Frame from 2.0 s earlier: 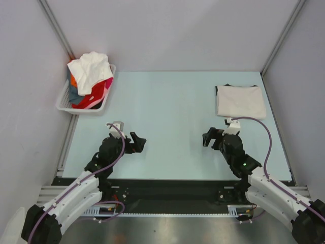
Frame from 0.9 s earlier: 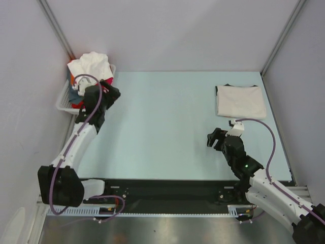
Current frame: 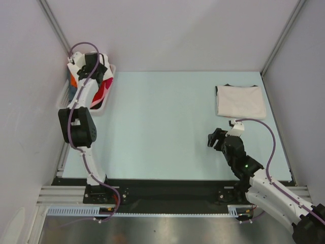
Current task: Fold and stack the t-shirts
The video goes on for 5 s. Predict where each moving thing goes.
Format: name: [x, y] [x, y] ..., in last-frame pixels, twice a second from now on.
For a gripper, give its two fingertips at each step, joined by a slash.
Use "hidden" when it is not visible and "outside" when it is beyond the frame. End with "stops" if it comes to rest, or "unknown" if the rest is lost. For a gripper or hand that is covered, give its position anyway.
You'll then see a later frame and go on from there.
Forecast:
white t-shirt with black print: [90, 71] [91, 71] [105, 55] [187, 105] [178, 124] [175, 127] [175, 127] [175, 127] [175, 123] [174, 101] [167, 114]
robot's left gripper: [94, 78]/[101, 69] [95, 71]/[95, 71] [92, 27]/[92, 27] [171, 21]/[171, 21] [126, 102]/[126, 102] [116, 137]/[116, 137] [115, 144]/[115, 144] [114, 142]/[114, 142] [116, 136]/[116, 136] [100, 76]/[100, 76] [107, 137]/[108, 135]
robot's right gripper: [209, 135]/[221, 137] [210, 135]/[221, 137] [210, 135]/[221, 137] [213, 135]/[223, 137] [216, 134]/[224, 137] [209, 121]/[217, 125] [203, 102]/[213, 106] [205, 107]/[212, 109] [204, 102]/[204, 102] [217, 63]/[217, 63] [225, 129]/[232, 135]

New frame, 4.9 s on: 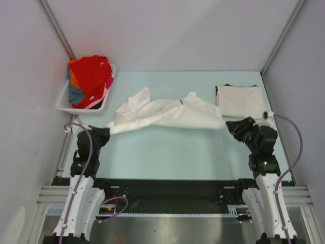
white t-shirt with black print: [168, 113] [165, 119] [164, 122] stops
robot's left gripper: [107, 128]/[107, 128] [105, 146]/[113, 135] [107, 140]/[117, 130] [107, 134]/[117, 126] [107, 135]/[117, 127] [110, 137]/[120, 129] [113, 126]/[122, 118] [119, 120]/[126, 115] [123, 119]/[125, 118] [119, 110]/[119, 110] [109, 120]/[109, 120]
robot's right gripper: [227, 121]/[230, 123] [220, 134]/[228, 140] [207, 118]/[214, 120] [213, 116]/[220, 118] [216, 120]/[216, 120] [219, 129]/[219, 129] [224, 144]/[224, 144] [222, 143]/[222, 143] [221, 143]/[221, 143] [220, 143]/[221, 144] [216, 140]/[224, 145]

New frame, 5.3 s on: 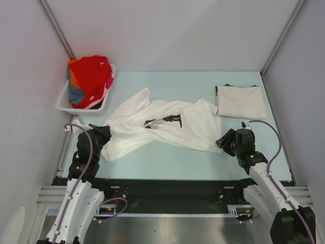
white t-shirt with black print: [162, 124] [162, 124] [162, 124] [163, 123] [163, 123] [163, 123] [163, 123] [158, 103] [141, 109] [144, 135] [162, 100]
robot's left gripper: [108, 126]/[108, 126] [107, 127]/[107, 127] [108, 127]/[108, 127] [117, 138]/[117, 138] [118, 150]/[126, 143] [120, 151]/[122, 149] [119, 144]/[119, 144] [107, 91]/[107, 91] [35, 76]/[35, 76] [44, 54]/[44, 54] [110, 52]/[110, 52]
robot's right gripper: [217, 141]/[223, 146] [217, 146]/[225, 152] [215, 148]/[221, 153] [221, 148]/[221, 148] [222, 146]/[222, 146] [222, 145]/[222, 145] [222, 142]/[222, 142] [223, 96]/[223, 96] [257, 80]/[257, 80] [260, 74]/[260, 74] [234, 68]/[234, 68]

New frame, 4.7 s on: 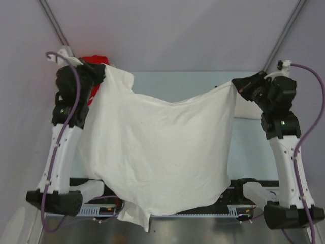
white t-shirt with black print: [157, 146] [166, 58] [170, 73] [168, 93] [165, 107] [165, 111] [165, 110] [165, 105] stops
robot's left gripper: [101, 64]/[101, 64] outside [112, 44]/[112, 44] [113, 101]/[113, 101] [108, 127]/[108, 127] [113, 133]/[113, 133] [113, 121]/[113, 121] [115, 106]/[115, 106] [119, 92]/[119, 92] [120, 88]/[120, 88] [118, 90]/[120, 89]
robot's right gripper: [235, 80]/[235, 80] [243, 30]/[243, 30] [225, 66]/[225, 66] [216, 111]/[216, 111] [220, 136]/[220, 136] [221, 144]/[221, 144] [216, 131]/[216, 131] [220, 111]/[220, 111] [220, 109]/[220, 109] [218, 108]/[218, 108] [215, 103]/[219, 106]

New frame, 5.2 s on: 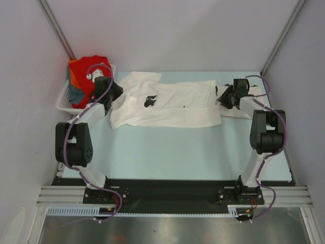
robot's left gripper: [117, 92]/[121, 88] [118, 90]/[122, 87] [119, 96]/[123, 92] [121, 111]/[126, 107] [120, 120]/[124, 115] [119, 123]/[122, 118] [117, 123]/[120, 118] [115, 122]/[118, 118] [112, 118]/[116, 114] [111, 118]/[115, 113] [112, 133]/[120, 122]
robot's right gripper: [218, 100]/[222, 104] [217, 103]/[221, 106] [226, 104]/[229, 107] [216, 109]/[224, 116] [210, 116]/[217, 123] [209, 119]/[213, 125] [218, 122]/[219, 123] [224, 120]/[225, 121] [219, 123]/[223, 126] [217, 123]/[219, 125] [228, 125]/[228, 125]

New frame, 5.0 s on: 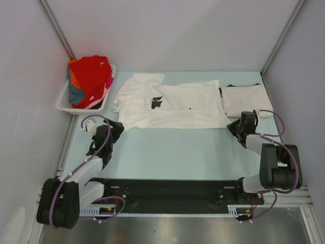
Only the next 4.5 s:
robot's left gripper: [112, 134]/[120, 123] [125, 135]/[130, 126] [133, 129]/[135, 121] [122, 124]/[123, 119] [110, 121]/[110, 119] [101, 130]/[104, 120] [108, 132]/[110, 124] [105, 133]/[108, 126] [113, 137]/[115, 130] [115, 128]/[117, 125]

